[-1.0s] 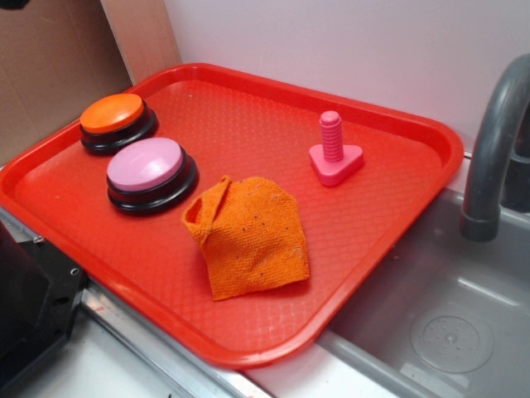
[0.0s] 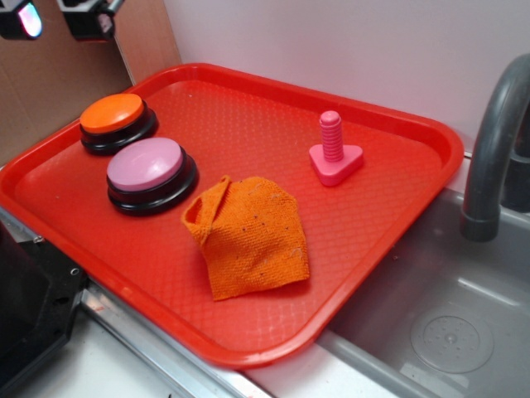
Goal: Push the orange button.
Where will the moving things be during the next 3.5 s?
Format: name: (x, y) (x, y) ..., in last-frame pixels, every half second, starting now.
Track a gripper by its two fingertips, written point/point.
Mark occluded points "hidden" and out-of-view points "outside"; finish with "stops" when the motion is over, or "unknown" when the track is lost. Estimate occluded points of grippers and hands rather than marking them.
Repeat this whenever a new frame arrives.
robot's right gripper: (43, 37)/(101, 38) (66, 91)/(126, 79) (75, 117)/(129, 107) (94, 113)/(147, 106) (69, 108)/(125, 105) (62, 101)/(120, 101) (63, 95)/(120, 95) (60, 56)/(122, 58)

